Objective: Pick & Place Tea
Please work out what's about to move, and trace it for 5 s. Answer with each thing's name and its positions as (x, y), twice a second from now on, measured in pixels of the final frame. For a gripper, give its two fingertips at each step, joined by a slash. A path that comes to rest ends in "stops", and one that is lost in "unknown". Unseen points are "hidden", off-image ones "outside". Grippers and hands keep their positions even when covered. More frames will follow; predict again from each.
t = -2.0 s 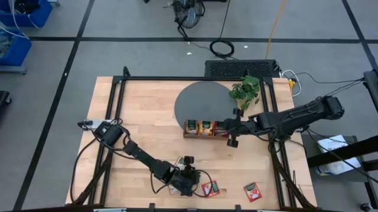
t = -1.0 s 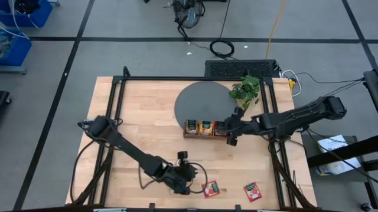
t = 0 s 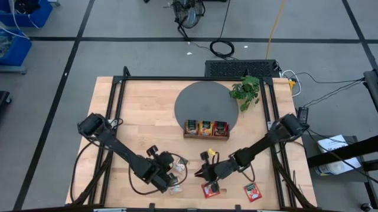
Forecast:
white tea packet: (180, 165) (183, 166) (185, 168) (187, 174) (187, 173) (186, 173) stops
robot's left gripper: (168, 158)/(169, 160) (171, 158)/(173, 160) (177, 164)/(178, 166) (181, 168)/(182, 171) (182, 165)/(183, 167) (183, 162)/(184, 164) (181, 168)/(182, 170) (184, 171)/(184, 173) (177, 169)/(178, 171) stops
robot's right gripper: (194, 175)/(194, 175) (193, 178)/(193, 178) (193, 176)/(193, 176) (193, 173)/(193, 173) (195, 184)/(195, 184) (191, 178)/(191, 178) (187, 166)/(187, 166) (187, 167)/(187, 167) (191, 172)/(191, 172) (191, 176)/(191, 176) (190, 176)/(190, 176)

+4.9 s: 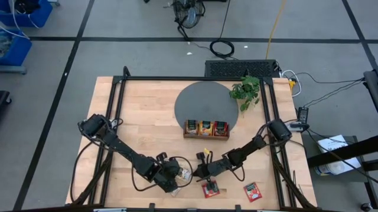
robot's left gripper: (175, 170)/(176, 173) (175, 169)/(176, 172) (173, 168)/(174, 170) (175, 180)/(176, 183) (174, 169)/(175, 171) (174, 161)/(175, 164) (172, 169)/(173, 172) (172, 163)/(177, 174) (174, 164)/(179, 175) stops
robot's right gripper: (190, 175)/(190, 175) (189, 174)/(189, 174) (188, 171)/(188, 171) (184, 178)/(184, 178) (182, 175)/(182, 175) (187, 173)/(187, 173) (189, 171)/(189, 171) (190, 175)/(190, 175) (192, 175)/(192, 175) (194, 171)/(194, 171) (196, 171)/(196, 171)

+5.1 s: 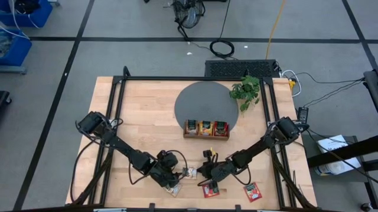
white tea packet: (190, 173) (187, 176) (187, 176) (182, 175) (183, 176) (182, 175) (184, 175) (183, 175) (188, 169) (191, 165) (194, 161)
robot's left gripper: (177, 162)/(182, 174) (178, 163)/(183, 174) (175, 172)/(180, 184) (175, 174)/(180, 185) (176, 176)/(181, 186) (179, 172)/(182, 178) (181, 176)/(181, 176) (180, 172)/(180, 172) (183, 168)/(183, 168) (185, 166)/(185, 166) (186, 166)/(186, 169)
robot's right gripper: (196, 171)/(196, 171) (194, 169)/(194, 169) (193, 175)/(193, 175) (192, 173)/(192, 173) (191, 172)/(191, 172) (191, 172)/(191, 172) (192, 171)/(192, 171) (195, 172)/(194, 168) (192, 172)/(191, 162) (191, 168)/(190, 162) (192, 162)/(192, 162)

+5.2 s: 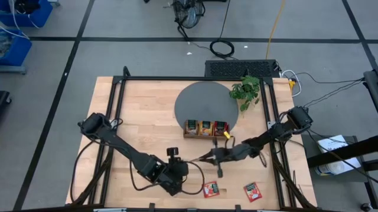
white tea packet: (196, 160) (205, 163) (205, 166) (201, 159) (196, 148) (194, 125) (192, 126) (191, 127) hidden hidden (191, 127)
robot's left gripper: (186, 164)/(186, 170) (192, 158)/(195, 168) (204, 164)/(206, 173) (205, 166)/(205, 166) (194, 149)/(194, 149) (191, 132)/(191, 132) (190, 129)/(190, 129) (190, 130)/(190, 131) (190, 126)/(190, 133) (192, 120)/(193, 129) (198, 176)/(198, 180)
robot's right gripper: (198, 160)/(198, 159) (208, 162)/(208, 161) (208, 164)/(208, 163) (207, 163)/(207, 163) (204, 157)/(205, 151) (207, 163)/(207, 159) (207, 162)/(207, 159) (207, 162)/(207, 159) (207, 162)/(207, 159) (207, 162)/(207, 159) (210, 175)/(210, 175)

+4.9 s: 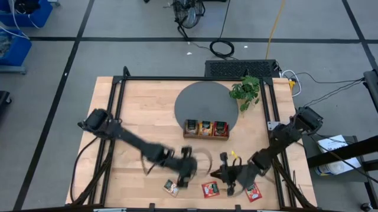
red tea packet: (253, 192) hidden (253, 192) (247, 192) (238, 187) (230, 178) (221, 169) (219, 168) stops
robot's left gripper: (197, 165)/(197, 171) (200, 180)/(200, 181) (202, 179)/(202, 181) (206, 178)/(206, 179) (213, 171)/(213, 174) (212, 165)/(213, 172) (210, 164)/(212, 172) (208, 161)/(210, 168) stops
robot's right gripper: (209, 174)/(209, 174) (235, 182)/(235, 181) (255, 197)/(255, 196) (250, 193)/(250, 193) (232, 177)/(231, 177) (217, 170)/(217, 170) (226, 176)/(226, 176) (224, 173)/(224, 173) (225, 170)/(225, 170) (224, 172)/(224, 171) (221, 174)/(221, 173)

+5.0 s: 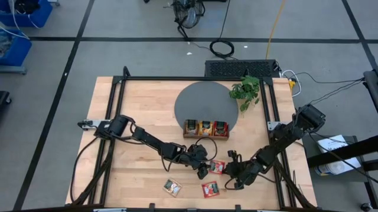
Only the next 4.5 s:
red tea packet: (217, 167) (215, 167) (213, 168) (211, 168) (212, 168) (213, 168) (215, 168) (219, 167) (223, 167) (224, 166)
robot's left gripper: (207, 161)/(210, 167) (207, 161)/(210, 168) (207, 165)/(210, 171) (208, 171)/(208, 171) (200, 170)/(200, 170) (205, 167)/(205, 167) (209, 167)/(209, 167) (207, 158)/(207, 164) (218, 159)/(218, 171) (222, 161)/(222, 170)
robot's right gripper: (221, 174)/(221, 173) (220, 171)/(220, 171) (218, 170)/(218, 170) (216, 171)/(216, 170) (215, 171)/(215, 168) (211, 172)/(211, 163) (211, 165)/(211, 162) (214, 160)/(214, 160) (225, 164)/(225, 164) (228, 164)/(228, 164)

